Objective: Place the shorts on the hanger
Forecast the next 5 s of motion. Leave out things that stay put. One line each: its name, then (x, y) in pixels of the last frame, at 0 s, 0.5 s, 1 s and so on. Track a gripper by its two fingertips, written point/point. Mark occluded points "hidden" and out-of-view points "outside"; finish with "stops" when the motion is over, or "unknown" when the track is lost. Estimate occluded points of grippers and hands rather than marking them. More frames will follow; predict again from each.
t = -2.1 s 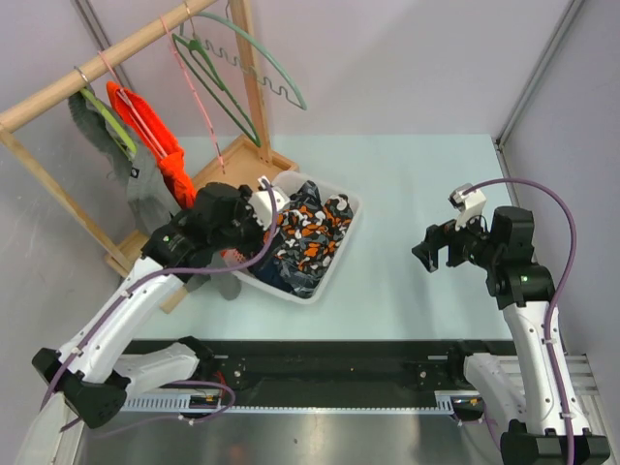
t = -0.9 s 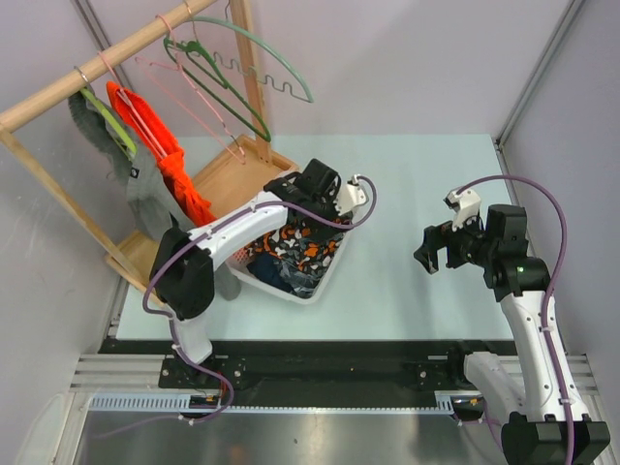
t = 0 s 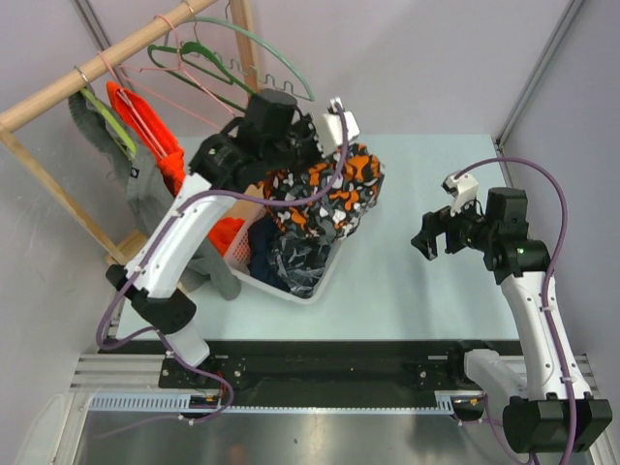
orange camouflage shorts: (324, 192) (326, 179) (343, 192) (354, 207) (363, 221) (361, 232) (416, 223) (424, 228) (412, 224) (388, 233) (346, 246)
robot's left gripper: (324, 155)/(324, 155) (332, 136)/(332, 136) (344, 147)/(344, 147) (358, 172)/(358, 172) (359, 158)/(376, 179) (310, 175)/(329, 206) (305, 176)/(325, 210) (363, 231)/(368, 274) (388, 252)/(392, 280) (355, 183)/(371, 227) (337, 212)/(342, 220)
robot's right gripper: (413, 241)/(441, 226) (403, 225)/(429, 209) (367, 254)/(388, 219) (354, 233)/(354, 233) (387, 183)/(387, 183) (421, 177)/(421, 177) (440, 159)/(440, 159) (472, 150)/(472, 150) (453, 155)/(453, 155) (417, 159)/(417, 159) (334, 180)/(336, 179)

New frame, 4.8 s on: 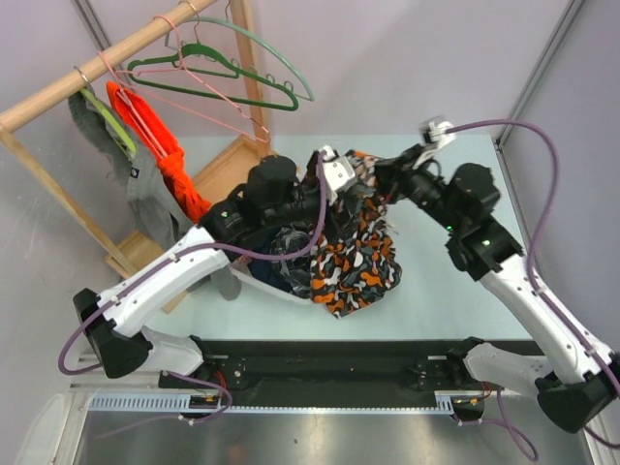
orange camouflage shorts: (355, 242) (332, 254) (325, 261) (324, 257) (329, 255) (402, 195) (400, 241) (404, 238) (403, 232) (414, 223) (370, 206)
robot's left gripper: (342, 184)/(362, 219) (290, 241)/(290, 241) (273, 262)/(273, 262) (284, 249)/(284, 249) (302, 242)/(302, 242) (365, 134)/(381, 154) (305, 205)/(323, 237) (346, 272)/(359, 309) (386, 271)/(408, 305) (351, 236)/(351, 236) (288, 143)/(288, 143)
robot's right gripper: (361, 164)/(361, 164) (337, 194)/(363, 173) (373, 221)/(394, 208) (336, 265)/(344, 232) (335, 237)/(335, 237) (392, 191)/(392, 191) (407, 173)/(407, 173) (416, 161)/(416, 161) (417, 156)/(417, 156) (431, 157)/(431, 157) (440, 128)/(440, 128)

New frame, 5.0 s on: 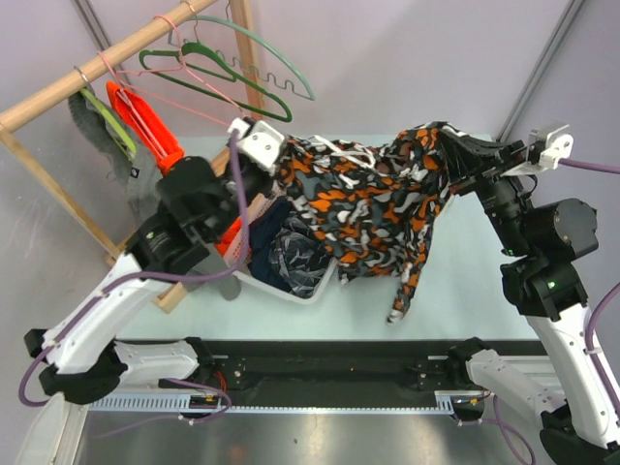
orange camouflage shorts: (368, 205) (354, 257) stops
pink wire hanger: (194, 91) (194, 91) (194, 91) (194, 91) (194, 91) (194, 91) (194, 91) (192, 90) (179, 79) (214, 112) (250, 141)
robot's left gripper: (288, 143)/(288, 143) (260, 223)/(260, 223) (264, 256)/(264, 256) (268, 231)/(277, 244) (252, 161)/(287, 178) (219, 111)/(244, 99) (229, 106)/(246, 93) (234, 101)/(238, 97) (226, 94)/(226, 94) (246, 133)/(246, 133) (283, 167)/(283, 167)
robot's right gripper: (440, 128)/(440, 128) (374, 219)/(374, 219) (379, 226)/(379, 226) (374, 226)/(382, 222) (379, 214)/(403, 201) (380, 199)/(405, 185) (380, 199)/(405, 185) (381, 198)/(406, 184) (381, 196)/(406, 181) (370, 191)/(393, 174) (295, 199)/(312, 179)

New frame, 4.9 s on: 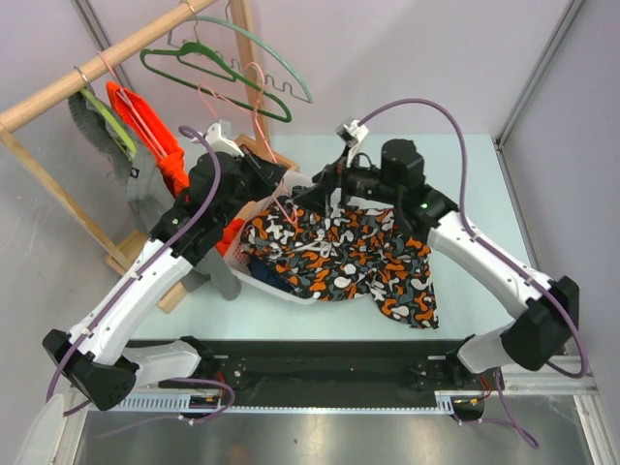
pink wire hanger: (252, 141) (236, 138) (289, 144) (322, 218) (331, 253) (348, 252) (362, 252) (380, 251) (385, 254) (370, 248) (361, 232)
robot's left gripper: (283, 167)/(283, 167) (280, 170)/(292, 164) (281, 206)/(303, 226) (271, 197)/(283, 234) (277, 233)/(277, 250) (293, 249)/(293, 249) (310, 256)/(310, 256) (282, 216)/(286, 240) (279, 233)/(280, 251) (281, 229)/(281, 229) (286, 214)/(286, 214)
robot's right gripper: (294, 199)/(312, 180) (282, 202)/(282, 202) (360, 190)/(360, 190) (396, 255)/(396, 255) (402, 273)/(402, 273) (379, 267)/(388, 230) (339, 241)/(339, 241) (375, 230)/(375, 230) (375, 247)/(375, 246) (359, 244)/(359, 243) (350, 223)/(350, 223)

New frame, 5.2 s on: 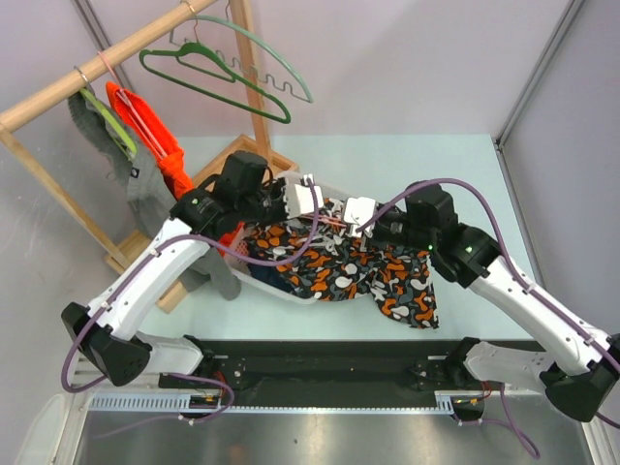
pink wire hanger: (358, 226) (351, 221) (349, 214) (349, 217) (347, 216) (343, 206) (343, 192) (341, 189) (337, 187) (341, 193) (353, 198)
robot's left gripper: (290, 208)/(290, 208) (299, 208)/(299, 208) (261, 188)/(271, 221) (269, 193)/(276, 226) (282, 208)/(282, 215) (279, 215)/(279, 215) (284, 208)/(284, 208) (281, 209)/(281, 209) (279, 205)/(279, 205) (274, 209)/(274, 209) (286, 208)/(286, 208)
robot's right gripper: (346, 221)/(346, 221) (328, 216)/(328, 215) (329, 202)/(329, 201) (328, 207)/(328, 207) (322, 215)/(322, 214) (358, 219)/(368, 184) (368, 259)/(382, 233) (373, 235)/(388, 217) (404, 209)/(404, 209) (422, 197)/(422, 197) (414, 193)/(414, 193)

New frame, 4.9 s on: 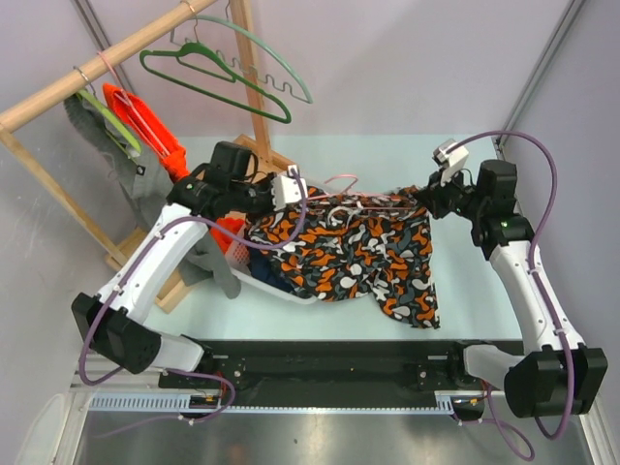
orange camouflage shorts: (350, 249) (355, 246) (361, 249) (362, 250) (359, 252) (363, 247) (378, 222) (382, 196) (360, 216) (336, 230) (329, 235)
pink wire hanger: (353, 199) (360, 195) (374, 199) (375, 204) (369, 206) (377, 190) (401, 148) (411, 125) (372, 153) (333, 178) (325, 184)
robot's left gripper: (284, 209)/(284, 209) (288, 203)/(288, 203) (313, 211)/(313, 211) (313, 210)/(313, 210) (303, 214)/(303, 214) (279, 199)/(281, 209) (263, 165)/(281, 199) (286, 196)/(303, 227) (324, 194)/(334, 229) (378, 224)/(375, 235) (376, 214)/(372, 220)
robot's right gripper: (415, 194)/(415, 194) (422, 194)/(422, 194) (408, 201)/(422, 191) (377, 211)/(387, 186) (366, 198)/(366, 198) (381, 188)/(381, 188) (403, 146)/(403, 146) (428, 115)/(428, 115) (381, 146)/(381, 146) (341, 177)/(341, 177) (331, 183)/(331, 183)

